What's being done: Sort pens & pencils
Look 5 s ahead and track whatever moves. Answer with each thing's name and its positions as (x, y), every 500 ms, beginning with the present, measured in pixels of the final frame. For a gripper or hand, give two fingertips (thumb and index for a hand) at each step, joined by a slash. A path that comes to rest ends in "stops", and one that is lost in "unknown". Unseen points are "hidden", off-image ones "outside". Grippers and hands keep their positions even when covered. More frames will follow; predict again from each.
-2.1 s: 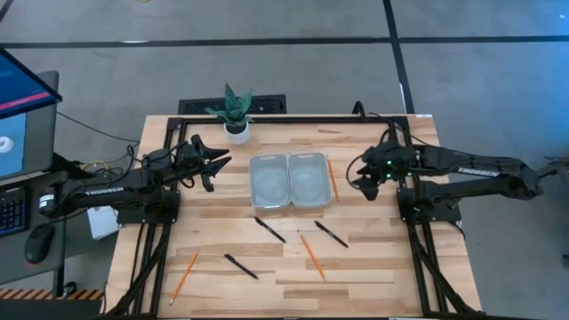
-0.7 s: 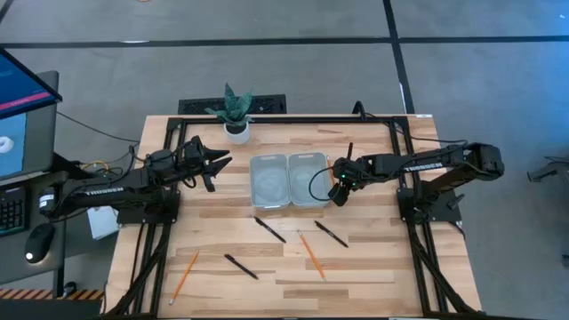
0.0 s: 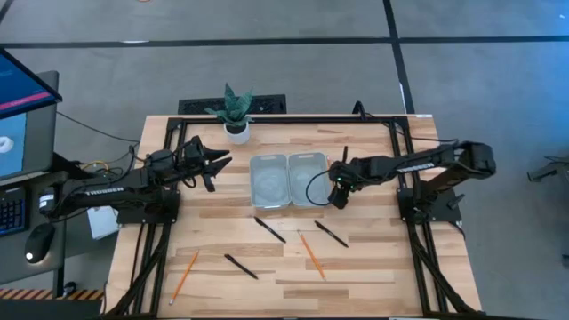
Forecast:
orange pencil: (333, 180) (333, 180) hidden hidden hidden hidden hidden hidden hidden (345, 181) (345, 181)
robot's right gripper: (333, 192)/(340, 181) (332, 192)/(337, 180) (331, 195)/(336, 184) (336, 195)/(342, 184) (342, 191)/(347, 180) (337, 190)/(344, 180) (340, 192)/(348, 183) (344, 191)/(352, 182) (349, 187)/(358, 179) stops

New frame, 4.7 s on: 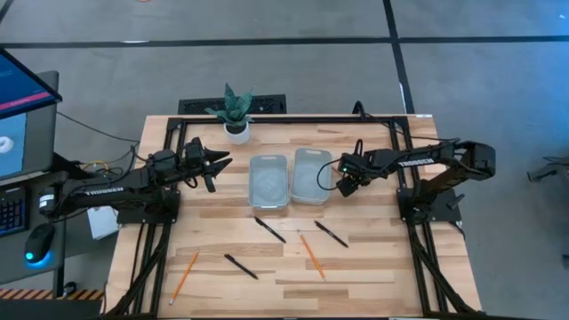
orange pencil: (345, 181) (345, 181) (345, 181) (345, 181) (345, 181) (345, 180) (345, 180) (350, 175) (348, 152) (335, 147) (318, 159)
human hand: outside outside outside outside outside (534, 105)/(542, 97) (481, 8)/(485, 1) outside outside outside outside
robot's right gripper: (352, 185)/(362, 178) (351, 186)/(361, 179) (349, 188)/(358, 180) (351, 187)/(356, 182) (352, 186)/(355, 183) (352, 185)/(354, 184) (352, 184)/(354, 182) (359, 185)/(361, 183) (354, 167)/(356, 166) (338, 151)/(340, 150) (321, 170)/(323, 169)

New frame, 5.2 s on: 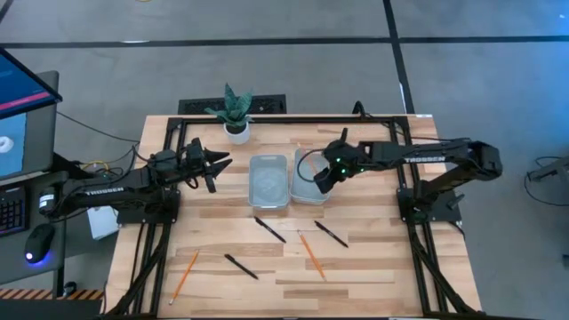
orange pencil: (311, 164) (313, 172) (314, 173) (314, 174) (311, 179) stops
robot's right gripper: (319, 179)/(321, 177) (321, 188)/(322, 186) (322, 187)/(324, 186) (322, 187)/(324, 186) (321, 188)/(325, 185) (315, 174)/(318, 171) (319, 178)/(321, 174) (321, 201)/(323, 197) (327, 224)/(330, 215) (334, 240)/(338, 227) (330, 240)/(338, 228)

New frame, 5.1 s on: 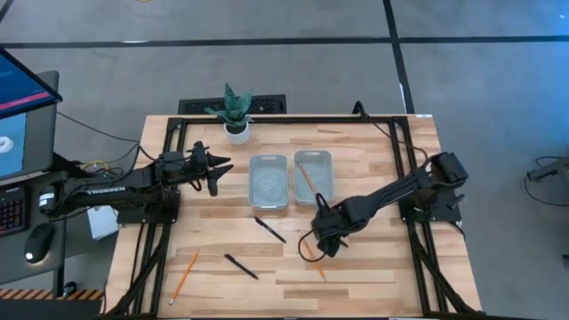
black pen: (332, 234) (332, 234) (332, 234) (333, 233) (333, 233) hidden hidden hidden hidden (271, 166) (271, 170)
robot's left gripper: (232, 159)/(234, 165) (232, 159)/(234, 165) (232, 160)/(234, 165) (232, 160)/(234, 165) (232, 160)/(234, 165) (232, 160)/(234, 165) (232, 160)/(234, 165) (232, 159)/(234, 164) (233, 156)/(234, 162) (230, 149)/(231, 155) (229, 147)/(231, 152)
robot's right gripper: (330, 240)/(337, 228) (331, 241)/(338, 229) (333, 238)/(336, 232) (334, 237)/(335, 234) (331, 238)/(333, 234) (323, 229)/(325, 225) (307, 214)/(308, 210) (270, 192)/(271, 188) (260, 172)/(261, 168) (271, 165)/(273, 162) (270, 174)/(272, 171)

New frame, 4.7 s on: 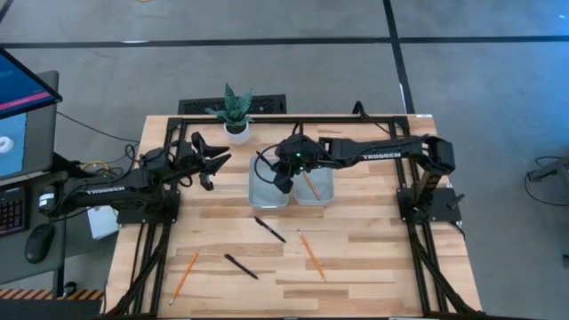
black pen: (271, 166) (271, 173) (271, 180) (273, 184) (275, 186) (275, 187) (273, 189) stops
robot's left gripper: (230, 148)/(231, 154) (230, 147)/(232, 153) (230, 148)/(232, 154) (231, 148)/(232, 154) (231, 148)/(233, 154) (231, 148)/(233, 154) (232, 151)/(233, 156) (232, 153)/(234, 159) (233, 156)/(235, 161) (233, 156)/(235, 162) (234, 163)/(236, 168)
robot's right gripper: (271, 169)/(273, 166) (269, 174)/(271, 172) (269, 179)/(271, 177) (272, 183)/(274, 181) (277, 184)/(279, 182) (275, 184)/(279, 180) (264, 176)/(268, 170) (258, 200)/(260, 192) (265, 208)/(267, 201) (267, 221)/(270, 214) (291, 232)/(294, 225)

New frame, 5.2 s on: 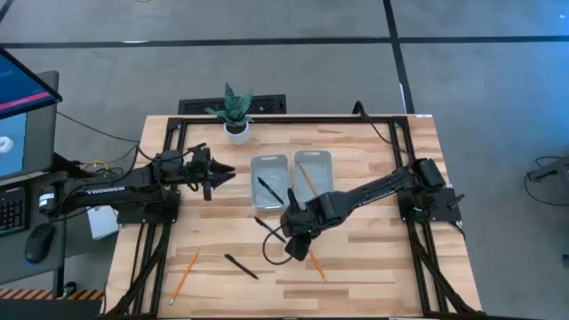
orange pencil: (311, 255) (311, 255) (311, 255) (311, 255) (329, 242) (380, 205) (384, 203) stops
robot's left gripper: (236, 169)/(236, 174) (236, 169)/(236, 175) (236, 172)/(236, 178) (236, 174)/(236, 180) (235, 175)/(236, 180) (235, 175)/(236, 180) (235, 176)/(236, 181) (235, 176)/(236, 181) (234, 171)/(236, 176) (231, 160)/(233, 164) (230, 157)/(232, 161)
robot's right gripper: (298, 239)/(301, 233) (297, 240)/(303, 235) (304, 247)/(310, 240) (304, 245)/(310, 239) (302, 253)/(307, 247) (303, 251)/(307, 246) (330, 219)/(335, 214) (348, 197)/(353, 192) (364, 166)/(370, 161) (381, 149)/(387, 142) (386, 145)/(399, 132)

